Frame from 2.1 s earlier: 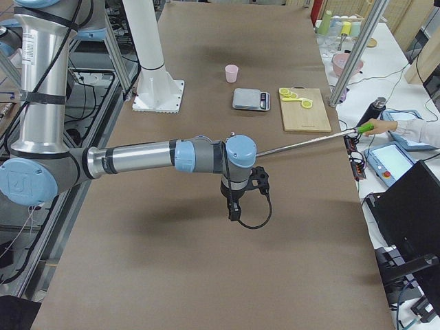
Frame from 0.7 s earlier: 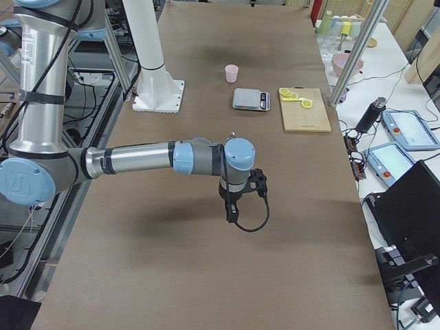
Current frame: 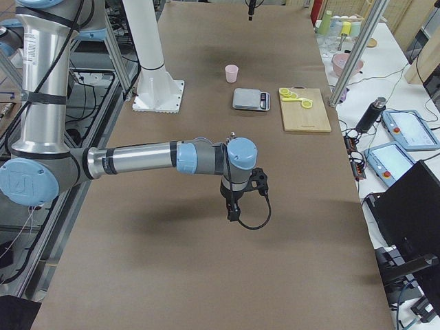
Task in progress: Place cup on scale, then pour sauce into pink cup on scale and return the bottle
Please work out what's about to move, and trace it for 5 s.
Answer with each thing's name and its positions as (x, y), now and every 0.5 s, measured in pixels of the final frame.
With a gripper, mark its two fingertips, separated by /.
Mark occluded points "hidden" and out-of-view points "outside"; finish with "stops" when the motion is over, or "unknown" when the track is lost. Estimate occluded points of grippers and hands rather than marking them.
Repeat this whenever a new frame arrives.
pink plastic cup: (232, 74) (232, 74) (232, 74) (232, 74) (232, 73) (233, 74) (238, 79) (244, 84) (249, 87) stops
robot's left gripper: (251, 17)/(249, 22) (239, 38)/(238, 44) (229, 54)/(228, 61) (231, 59)/(230, 66) (231, 64)/(231, 69) (232, 68)/(232, 68) (236, 74)/(236, 74) (244, 80)/(244, 80) (248, 82)/(248, 82) (251, 78)/(252, 82) (247, 54)/(249, 61)
robot's right gripper: (225, 195)/(230, 218) (225, 194)/(231, 216) (226, 191)/(232, 213) (226, 190)/(233, 212) (226, 191)/(232, 213) (226, 191)/(232, 213) (226, 189)/(232, 211) (226, 185)/(232, 207) (225, 184)/(232, 206) (222, 182)/(229, 204) (220, 180)/(227, 202)

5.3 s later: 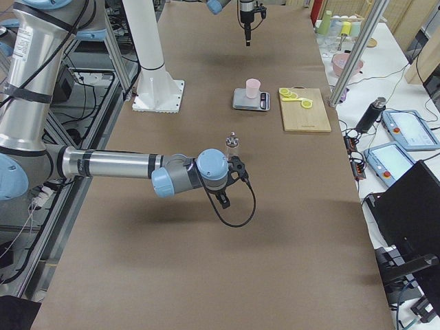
robot's left gripper: (246, 41)/(247, 48) (249, 35)/(249, 43) (250, 34)/(250, 42) stops
robot's right gripper: (213, 181)/(223, 202) (207, 174)/(222, 190) (214, 159)/(230, 172) (220, 152)/(237, 163) (219, 151)/(236, 161) (225, 153)/(241, 163) (225, 150)/(241, 160) (224, 147)/(239, 157) (226, 144)/(241, 153) stops

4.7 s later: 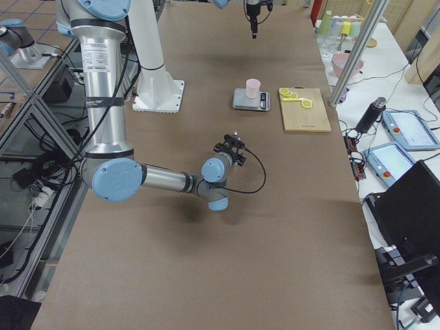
clear glass sauce bottle with metal spout: (233, 149) (233, 148) (235, 143) (240, 132) (242, 121) (242, 111) (241, 101) (243, 98) (246, 99) (249, 99) (251, 97)
robot's left gripper: (251, 32)/(253, 40) (251, 32)/(253, 40) (251, 32)/(253, 40) (251, 32)/(253, 40) (253, 29)/(255, 37) (259, 24)/(260, 32) (263, 21)/(263, 30) (266, 19)/(266, 28) (267, 15)/(266, 24) (269, 5)/(265, 14) (268, 4)/(264, 12)
robot's right gripper: (228, 146)/(242, 154) (226, 146)/(239, 153) (229, 142)/(240, 147) (235, 130)/(247, 136) (243, 123)/(254, 129) (245, 109)/(255, 115) (241, 103)/(250, 106) (241, 101)/(250, 102) (247, 101)/(256, 100) (248, 101)/(258, 99) (249, 100)/(259, 98)

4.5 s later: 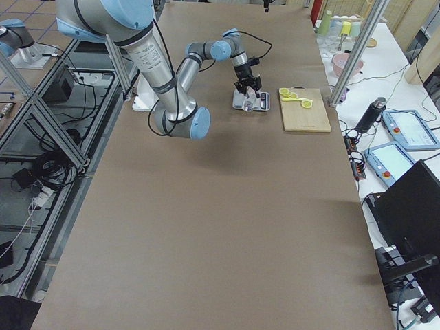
clear glass sauce bottle with metal spout: (249, 99) (251, 97) (252, 94) (254, 92) (255, 89) (256, 90) (256, 91) (258, 96) (262, 107) (265, 123) (267, 144)
robot's right gripper: (248, 101)/(258, 99) (249, 100)/(259, 98) (250, 100)/(261, 96) (251, 98)/(262, 94) (252, 98)/(263, 93) (253, 98)/(264, 93) (254, 96)/(265, 91) (250, 103)/(261, 98) (253, 106)/(264, 105) (265, 124)/(276, 127) (264, 146)/(274, 153)

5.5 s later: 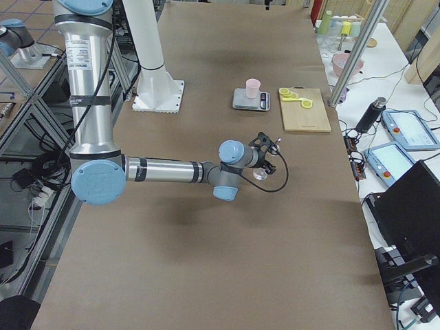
clear glass sauce bottle with metal spout: (266, 162) (263, 164) (261, 168) (259, 172) (257, 175) (254, 176) (252, 177) stops
robot's right gripper: (264, 158)/(274, 168) (263, 160)/(272, 170) (259, 166)/(268, 176) (257, 168)/(267, 177) (255, 171)/(265, 180) (254, 171)/(263, 181) (248, 170)/(262, 183) (238, 176)/(252, 190) (231, 197)/(244, 215) (251, 217)/(256, 240) (266, 211)/(266, 234)

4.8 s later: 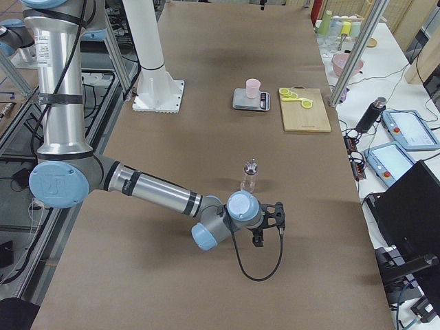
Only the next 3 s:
robot's left gripper: (264, 4)/(261, 12) (263, 0)/(261, 7) outside/(260, 1) outside outside outside outside
robot's right gripper: (260, 215)/(262, 239) (269, 212)/(270, 234) (266, 222)/(273, 246) (253, 219)/(260, 242) (240, 218)/(246, 243) (236, 216)/(241, 240) (241, 212)/(248, 235)

